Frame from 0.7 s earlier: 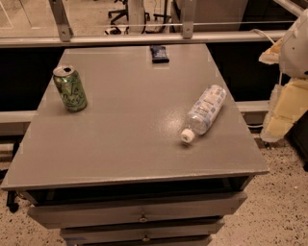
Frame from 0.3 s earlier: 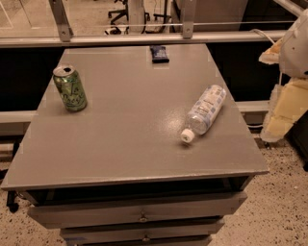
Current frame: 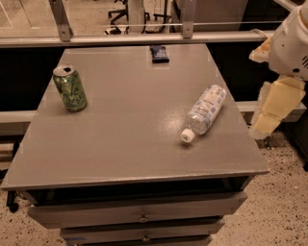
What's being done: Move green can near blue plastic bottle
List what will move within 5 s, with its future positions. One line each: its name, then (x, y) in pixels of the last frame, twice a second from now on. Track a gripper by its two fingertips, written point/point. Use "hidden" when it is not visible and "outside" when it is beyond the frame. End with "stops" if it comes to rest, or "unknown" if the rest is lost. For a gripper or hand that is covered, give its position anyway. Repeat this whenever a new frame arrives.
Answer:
green soda can: (70, 89) (70, 89) (70, 89) (70, 89) (70, 89) (70, 89) (70, 89) (70, 89) (70, 88) (72, 87) (90, 79)
robot gripper with yellow fingers: (256, 136)/(251, 57) (197, 121)/(196, 47) (174, 115)/(176, 43) (158, 111)/(161, 43) (120, 104)/(123, 43) (82, 97)/(85, 43) (65, 97)/(68, 48) (63, 101)/(65, 53) (64, 99)/(67, 63) (65, 97)/(69, 74) (83, 88)/(87, 66)

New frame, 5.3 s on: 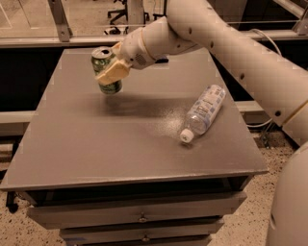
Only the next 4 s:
green soda can: (106, 71) (137, 66) (163, 73) (169, 83) (172, 88) (173, 88) stops
robot gripper with yellow fingers: (99, 79)/(103, 57) (129, 76)/(134, 54) (154, 81)/(159, 59) (161, 91)/(166, 68) (164, 96)/(169, 73) (165, 96)/(172, 72) (174, 103)/(187, 67) (187, 111)/(208, 65) (203, 118)/(228, 69)

